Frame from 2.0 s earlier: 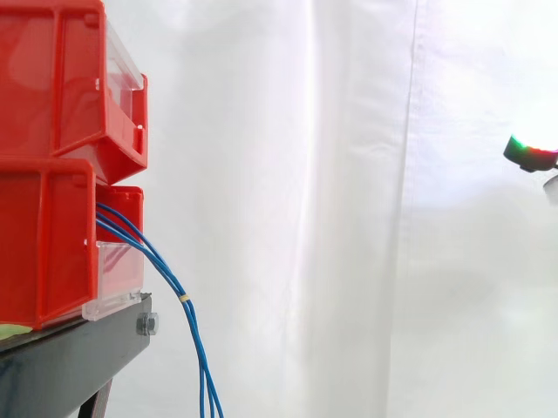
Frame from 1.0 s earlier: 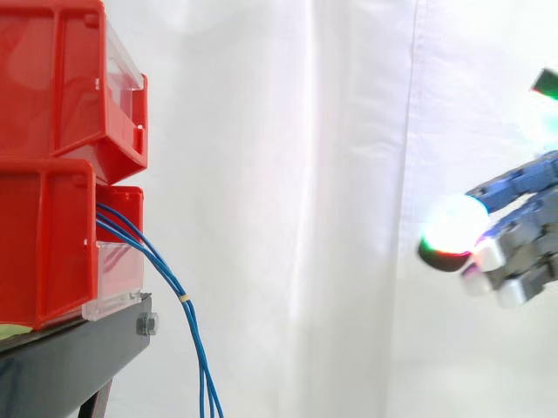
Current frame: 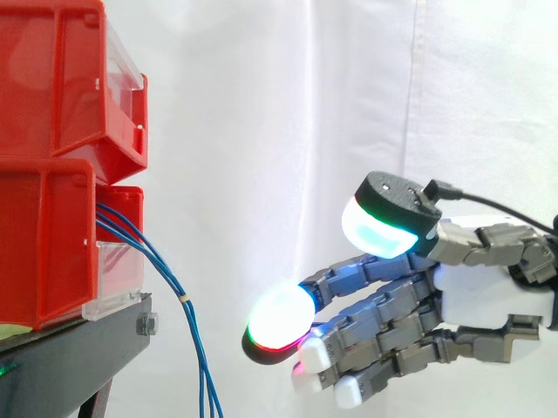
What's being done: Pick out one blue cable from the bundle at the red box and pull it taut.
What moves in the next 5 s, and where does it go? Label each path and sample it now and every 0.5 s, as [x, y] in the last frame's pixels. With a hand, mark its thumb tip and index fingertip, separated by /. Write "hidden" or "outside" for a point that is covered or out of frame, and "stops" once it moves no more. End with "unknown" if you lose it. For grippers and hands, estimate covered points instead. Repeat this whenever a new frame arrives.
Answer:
blue cable: [181, 292] [181, 292] [181, 292] [181, 292] [181, 292] [184, 289] [200, 277] [218, 260] [226, 250] [205, 264] [185, 278]
blue cable: [183, 298] [183, 298] [183, 298] [183, 298] [183, 300] [187, 300] [202, 288] [221, 269] [230, 259] [210, 274] [189, 289]
blue cable: [184, 302] [184, 302] [184, 302] [183, 303] [182, 303] [186, 303] [202, 292] [222, 275] [233, 267] [214, 284] [194, 300]
five-fingered robot hand: [356, 226]/[265, 329] [324, 211]/[242, 294] [271, 259]/[193, 338] [249, 274]/[162, 352] [229, 292]/[137, 371] [221, 304]/[126, 386] [247, 293]/[140, 379] [287, 277]/[163, 362] [299, 263]/[172, 343] [308, 253]/[157, 323] [315, 246]/[147, 311]

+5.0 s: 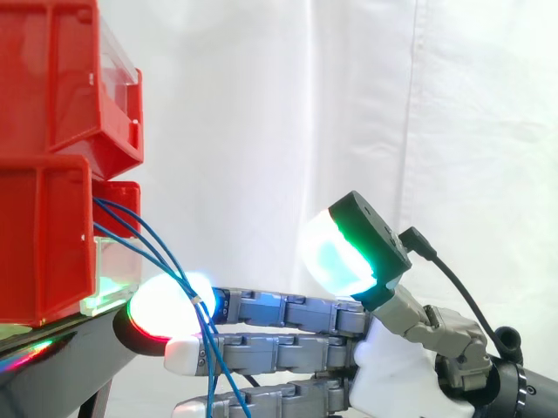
blue cable: [185, 278] [189, 278] [209, 289] [206, 294] [217, 278] [217, 293] [216, 299] stops
blue cable: [189, 289] [197, 293] [214, 302] [207, 310] [224, 300] [216, 314] [212, 320] stops
blue cable: [194, 300] [200, 304] [216, 312] [201, 321] [203, 338] [200, 346] [191, 358] stops
five-fingered robot hand: [315, 246]/[147, 311] [330, 280]/[166, 321] [350, 312]/[191, 359] [367, 320]/[211, 362] [412, 294]/[264, 335] [415, 301]/[285, 354] [424, 311]/[300, 371] [400, 273]/[283, 331] [360, 311]/[257, 361] [332, 370]/[220, 409] [331, 367]/[205, 404]

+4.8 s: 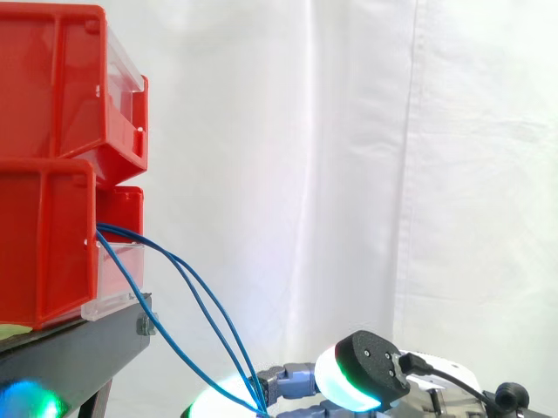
blue cable: [216, 300] [216, 300] [219, 300] [222, 299] [230, 297] [237, 296] [237, 296] [238, 295] [238, 296] [231, 301] [230, 300]
blue cable: [212, 320] [212, 320] [215, 320] [219, 318] [228, 312] [236, 307] [237, 306] [239, 305] [239, 304] [233, 305] [232, 305]
blue cable: [189, 361] [189, 361] [187, 362] [188, 362] [199, 351] [210, 340] [206, 342] [205, 342] [212, 337] stops
five-fingered robot hand: [325, 376]/[208, 412] [339, 354]/[201, 393] [338, 362]/[209, 397] [334, 370]/[221, 401] [323, 376]/[249, 404] [314, 381]/[272, 406] [325, 395]/[277, 413] [334, 401]/[282, 416] [326, 381]/[280, 411] [308, 381]/[271, 409] [308, 381]/[271, 407]

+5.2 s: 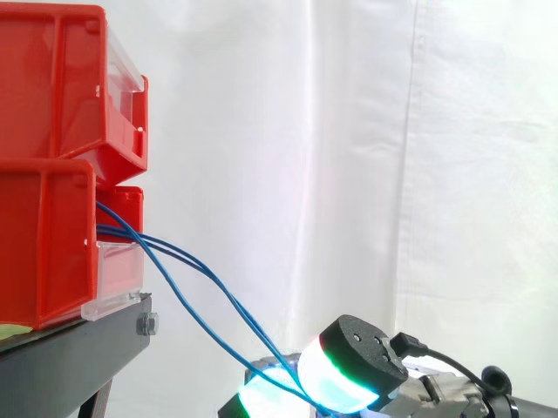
blue cable: [234, 299] [242, 288] [247, 263] [245, 276] [247, 275] [250, 269] [253, 263] [255, 260] [255, 266] [252, 275] [251, 279]
blue cable: [235, 305] [244, 299] [253, 275] [250, 282] [251, 280] [253, 277] [255, 276] [257, 274] [257, 277] [253, 282] [252, 288]
blue cable: [214, 335] [221, 328] [234, 312] [232, 315] [229, 321] [217, 335] [203, 351] [193, 359] [212, 338] stops
five-fingered robot hand: [312, 379]/[274, 401] [314, 346]/[278, 380] [310, 298]/[286, 344] [313, 312]/[285, 349] [323, 329]/[285, 345] [329, 359]/[285, 346] [335, 391]/[284, 349] [338, 401]/[282, 344] [331, 356]/[281, 343] [314, 308]/[274, 348] [305, 305]/[272, 350]

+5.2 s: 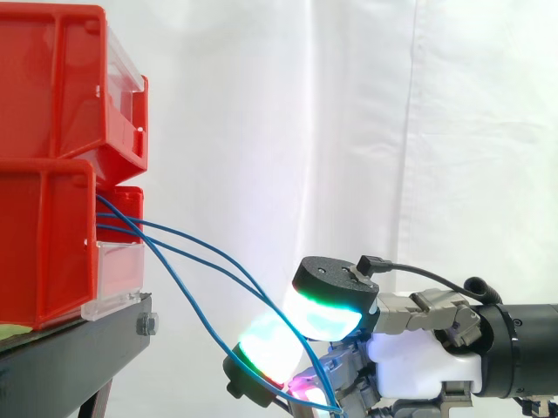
blue cable: [252, 280] [255, 285] [250, 289] [246, 290] [247, 281] [245, 283] [243, 280] [243, 275] [243, 271] [246, 266] [250, 261]
blue cable: [253, 291] [255, 296] [259, 298] [263, 297] [267, 292] [251, 303] [239, 300] [228, 294] stops
blue cable: [217, 338] [226, 333] [200, 316] [178, 301] [167, 295] [167, 294] [167, 294] [167, 293] [167, 292] [167, 290] [167, 288]
five-fingered robot hand: [304, 316]/[272, 349] [307, 322]/[277, 351] [307, 323]/[283, 358] [307, 318]/[287, 365] [310, 306]/[289, 370] [329, 360]/[289, 370] [326, 354]/[287, 369] [319, 331]/[286, 367] [313, 318]/[285, 365] [309, 305]/[282, 365] [306, 293]/[279, 366]

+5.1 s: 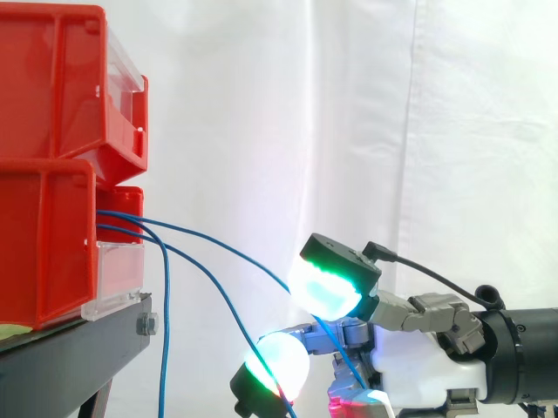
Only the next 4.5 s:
blue cable: [251, 260] [244, 270] [239, 277] [238, 280] [240, 283] [255, 284] [282, 282] [293, 286] [291, 302] [291, 302]
blue cable: [224, 294] [223, 294] [222, 294] [222, 294] [222, 294] [224, 291] [229, 282] stops
blue cable: [167, 287] [168, 292] [168, 293] [168, 293] [168, 293] [170, 292] [176, 286] [181, 282] stops
five-fingered robot hand: [305, 290]/[278, 366] [308, 286]/[260, 355] [309, 313]/[268, 350] [309, 324]/[272, 350] [310, 328]/[275, 350] [341, 332]/[306, 356] [399, 334]/[365, 361] [423, 335]/[391, 363] [421, 352]/[392, 381] [421, 352]/[392, 381]

